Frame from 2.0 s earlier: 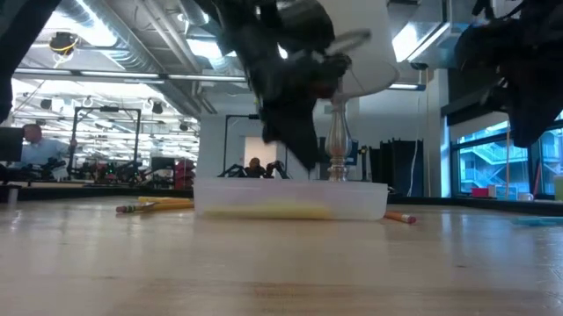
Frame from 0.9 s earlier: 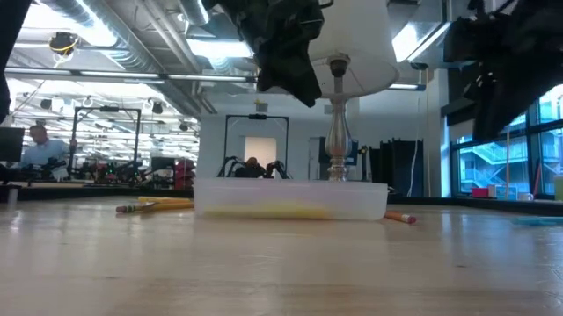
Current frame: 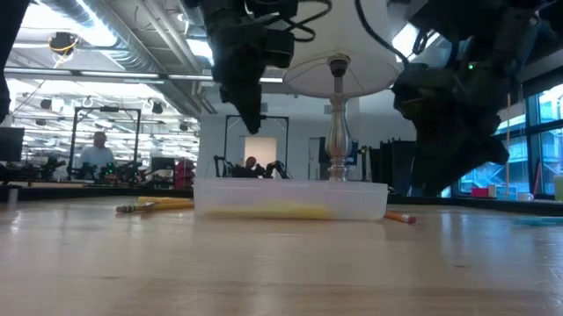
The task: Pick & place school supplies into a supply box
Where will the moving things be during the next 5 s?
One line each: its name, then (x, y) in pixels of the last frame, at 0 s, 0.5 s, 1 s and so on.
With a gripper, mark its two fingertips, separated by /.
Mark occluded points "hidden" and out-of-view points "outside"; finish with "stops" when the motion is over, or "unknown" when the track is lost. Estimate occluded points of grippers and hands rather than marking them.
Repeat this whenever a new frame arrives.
translucent plastic supply box: (290, 199) (290, 199) (290, 199) (282, 199) (273, 199) (267, 199) stops
orange pencil: (378, 213) (378, 213) (385, 213) (395, 214) (404, 215) (418, 216) (442, 217) (442, 217) stops
blue pen: (543, 221) (543, 221) (543, 221) (543, 221) (543, 221) (543, 221) (543, 221) (544, 221) (550, 222) stops
robot's left gripper: (256, 132)/(258, 128) (251, 90)/(252, 85) (250, 79)/(251, 74) (250, 79)/(251, 74) (249, 79)/(251, 74) (254, 77)/(257, 72) (266, 70)/(269, 64) stops
robot's right gripper: (412, 188)/(424, 196) (400, 210)/(415, 215) (410, 222)/(425, 225) (430, 230)/(436, 231) (459, 240)/(463, 239) (475, 226)/(476, 226) (506, 226)/(506, 225) (515, 231)/(517, 228) (538, 234)/(538, 230) (531, 234)/(531, 232) (530, 227)/(530, 227)

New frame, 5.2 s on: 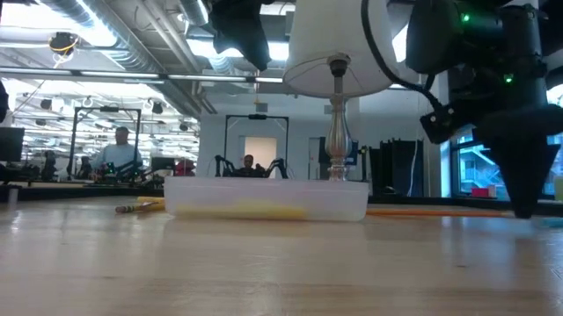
translucent plastic supply box: (267, 199) (267, 199) (267, 199) (267, 199) (263, 199) (255, 199) stops
orange pencil: (445, 212) (446, 166) (388, 172) (331, 179) (291, 182) (280, 181) hidden hidden hidden hidden hidden
robot's left gripper: (266, 68)/(270, 61) (266, 68)/(269, 61) (243, 60)/(246, 52) (200, 56)/(204, 47) (190, 49)/(194, 40) (191, 48)/(195, 40) (191, 48)/(195, 40) (170, 54)/(175, 48) (174, 110)/(182, 105) (195, 95)/(203, 86) (196, 95)/(203, 86)
robot's right gripper: (526, 218)/(526, 217) (521, 162)/(521, 162) (438, 140)/(438, 141) (367, 153)/(367, 153) (354, 180)/(353, 180) (344, 178)/(344, 179) (351, 175)/(350, 177) (371, 111)/(370, 115) (506, 140)/(497, 143) (559, 161)/(544, 165) (503, 167)/(496, 167)

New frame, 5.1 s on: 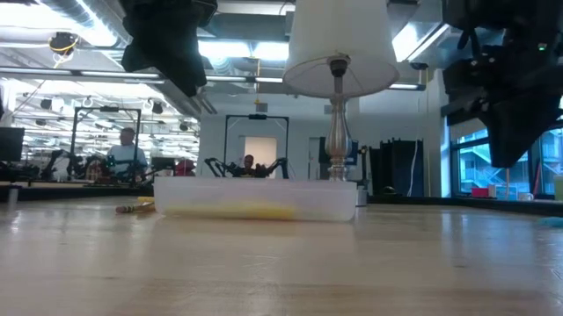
translucent plastic supply box: (255, 199) (255, 199) (255, 199) (255, 199) (255, 199) (255, 199) (255, 199) (255, 199) (255, 199) (264, 199) (276, 199)
blue pen: (555, 222) (555, 222) (555, 222) (553, 223) (555, 223) (493, 192) (389, 141) (284, 90) (284, 146) (282, 167) (280, 179)
robot's left gripper: (196, 95)/(203, 86) (195, 95)/(203, 86) (196, 94)/(204, 85) (196, 94)/(203, 85) (196, 94)/(203, 85) (196, 94)/(203, 85) (195, 82)/(201, 71) (185, 27)/(188, 8) stops
robot's right gripper: (506, 167)/(499, 167) (539, 167)/(506, 169) outside/(525, 200) outside/(547, 224) outside/(558, 232) (542, 204)/(537, 203) (339, 67)/(338, 69) (266, 54)/(267, 57) (266, 134)/(266, 136) (266, 173)/(266, 174) (265, 182)/(265, 183)

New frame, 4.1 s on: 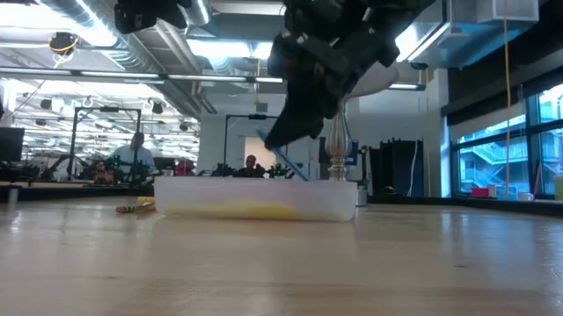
translucent plastic supply box: (255, 199) (266, 199) (278, 199) (282, 199) stops
blue pen: (284, 157) (282, 169) (279, 181) hidden hidden hidden hidden hidden hidden hidden hidden
robot's left gripper: (186, 25)/(189, 8) (187, 26)/(191, 9) (187, 27)/(191, 9) (187, 27)/(190, 9) (188, 27)/(190, 10) (200, 31)/(203, 20) stops
robot's right gripper: (268, 145)/(268, 147) (266, 178)/(266, 180) (265, 182)/(265, 183) (265, 181)/(265, 183) (310, 135)/(307, 142) (509, 73)/(488, 86) outside outside outside outside outside

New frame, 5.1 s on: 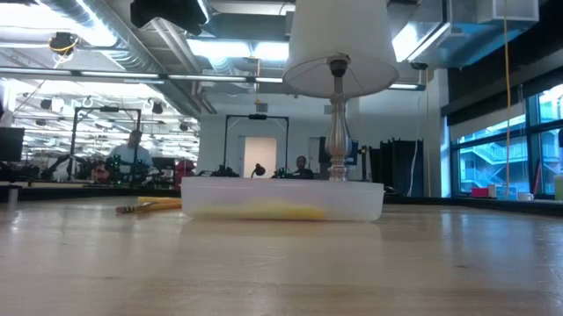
black pen: hidden hidden hidden hidden (555, 161) (366, 145) (306, 153) (295, 184) hidden hidden hidden
robot's left gripper: (201, 32)/(205, 22) (201, 32)/(205, 22) (201, 32)/(205, 22) (201, 32)/(205, 22) (200, 31)/(204, 21) (199, 31)/(202, 19) (198, 30)/(200, 18) (198, 31)/(200, 19) (183, 85)/(190, 78) (163, 132)/(175, 131) (126, 161)/(140, 164)
robot's right gripper: outside outside outside outside outside/(561, 166) (347, 136)/(345, 135) (282, 135)/(281, 135) (271, 177)/(271, 176) (268, 183)/(267, 180) (293, 104)/(293, 107) (321, 72)/(320, 77)

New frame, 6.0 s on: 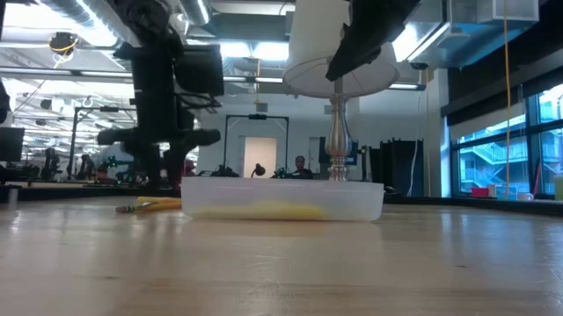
yellow-handled scissors: (167, 203) (161, 203) (150, 202) (178, 160) (204, 178) (197, 180) stops
yellow pencil: (160, 207) (149, 207) stops
robot's left gripper: (160, 189)/(175, 190) (159, 207)/(172, 210) (163, 203)/(168, 204) (170, 160)/(175, 160) (257, 64)/(257, 64) (223, 92)/(223, 91) (214, 90)/(209, 86) (203, 120)/(191, 118) (209, 144)/(195, 145) (215, 164)/(198, 166) (210, 186)/(196, 189)
robot's right gripper: (332, 74)/(330, 79) (336, 78)/(334, 83) (337, 78)/(335, 83) (337, 78)/(335, 83) (361, 94)/(358, 98) stops

